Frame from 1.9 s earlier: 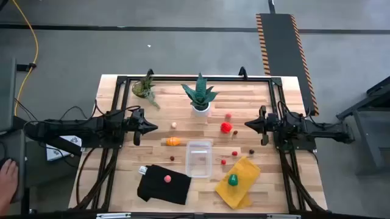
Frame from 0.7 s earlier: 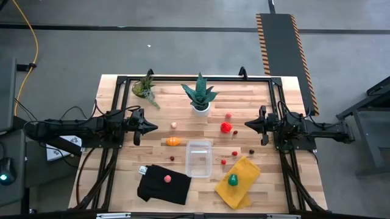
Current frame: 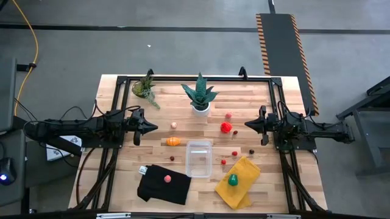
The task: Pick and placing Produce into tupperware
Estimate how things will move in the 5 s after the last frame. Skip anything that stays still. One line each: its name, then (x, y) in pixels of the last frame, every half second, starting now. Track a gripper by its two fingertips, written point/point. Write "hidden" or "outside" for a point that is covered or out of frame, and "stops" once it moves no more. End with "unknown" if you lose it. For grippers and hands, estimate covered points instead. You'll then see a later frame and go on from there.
robot's right gripper: (244, 124)/(244, 124) (244, 124)/(244, 124) (244, 124)/(244, 124) (244, 124)/(244, 124) (246, 121)/(246, 121) (251, 105)/(251, 105) (262, 96)/(262, 96) (264, 106)/(264, 106) (255, 134)/(256, 133) (251, 150)/(257, 146) (249, 151)/(254, 147)

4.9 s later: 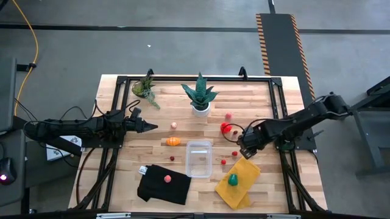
robot's right gripper: (250, 151)/(255, 147) (249, 153)/(254, 149) (249, 153)/(254, 150) (249, 152)/(254, 149) (250, 153)/(255, 150) (249, 152)/(254, 149) (250, 154)/(255, 151) (250, 153)/(255, 150) (251, 153)/(254, 151) (247, 153)/(250, 150) (237, 145)/(240, 142)

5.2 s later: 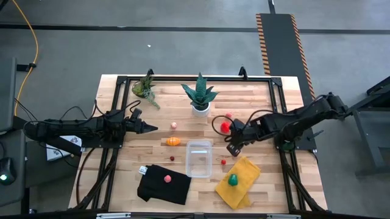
dark blackberry: hidden (217, 144) (210, 149) hidden hidden hidden hidden hidden (200, 159) stops
robot's right gripper: (230, 143)/(233, 140) (216, 146)/(217, 143) (206, 155)/(207, 151) (198, 154)/(199, 149) (199, 156)/(200, 152) (201, 157)/(201, 153) (201, 157)/(201, 152) (200, 156)/(201, 150) (205, 148)/(206, 142) (214, 134)/(216, 130) (229, 120)/(231, 116)

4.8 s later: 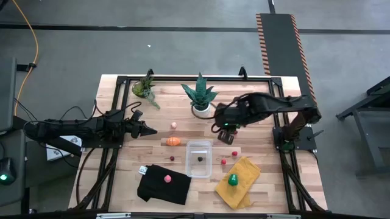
robot's right gripper: (223, 125)/(225, 121) (237, 127)/(239, 124) (234, 150)/(236, 148) (240, 152)/(242, 149) (242, 153)/(243, 149) (241, 154)/(241, 147) (237, 156)/(237, 149) (235, 155)/(235, 149) stops

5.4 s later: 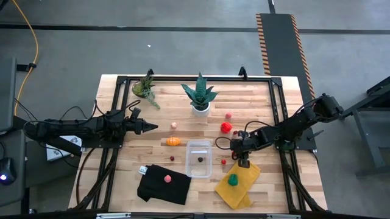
red raspberry: (235, 155) (232, 156) (231, 152) (236, 139) (240, 132) (236, 125) (222, 127) (208, 130) (198, 139) (194, 148) hidden
robot's right gripper: (234, 155)/(234, 152) (231, 154)/(231, 150) (230, 148)/(230, 145) (236, 142)/(236, 138) (242, 134)/(241, 131) (236, 128)/(235, 124) (218, 131)/(217, 127) (208, 132)/(208, 128) (197, 142)/(197, 138) (198, 152)/(198, 148) (199, 158)/(199, 155)

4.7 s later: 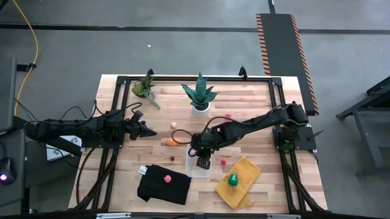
red raspberry: (193, 151) hidden hidden (192, 159) stops
robot's right gripper: (198, 155)/(199, 152) (199, 159)/(200, 156) (200, 160)/(201, 157) (199, 160)/(201, 156) (195, 157)/(197, 153) (209, 148)/(211, 143) (220, 159)/(222, 154) (229, 163)/(232, 159) (232, 158)/(233, 154) (231, 153)/(231, 148) (226, 161)/(226, 154)

